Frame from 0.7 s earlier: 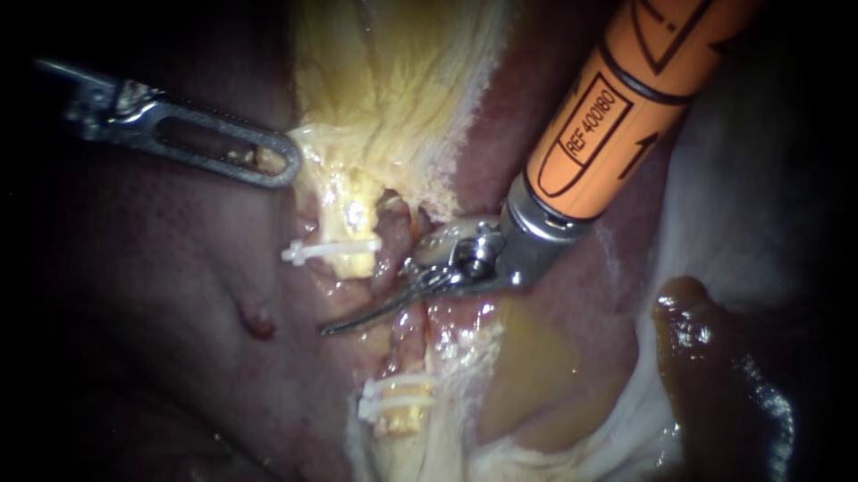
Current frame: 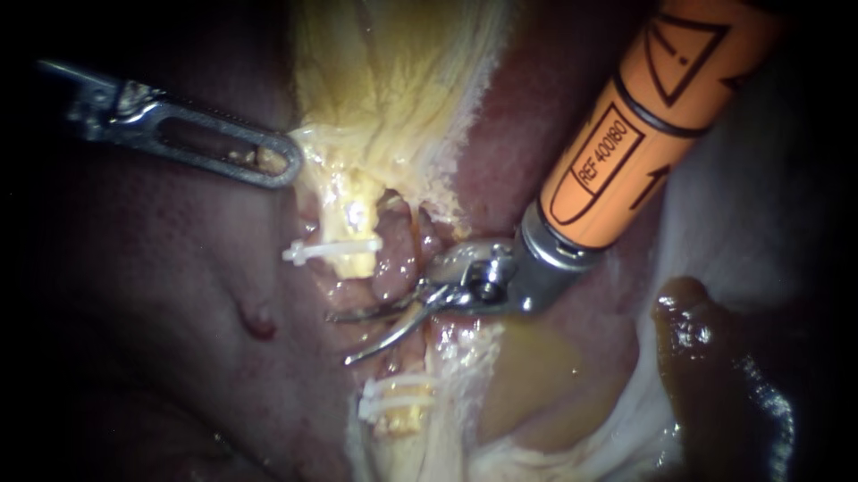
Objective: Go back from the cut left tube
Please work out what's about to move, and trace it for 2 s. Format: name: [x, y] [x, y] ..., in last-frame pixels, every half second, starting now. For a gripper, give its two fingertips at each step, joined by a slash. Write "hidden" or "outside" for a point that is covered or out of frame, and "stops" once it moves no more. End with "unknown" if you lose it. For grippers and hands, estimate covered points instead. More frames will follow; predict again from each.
yellow gallbladder with clipped tube: [383, 112] [383, 112] [383, 112] [389, 112] [414, 119]
left gripper (fenestrated forceps): [298, 161]/[294, 166] [298, 161]/[294, 166] [298, 161]/[294, 166] [306, 159]/[302, 165] [369, 179]/[363, 186]
right gripper (curved scissors): [327, 319]/[345, 363] [359, 320]/[378, 376] [476, 252]/[484, 333] [517, 248]/[530, 333] [524, 244]/[535, 328]

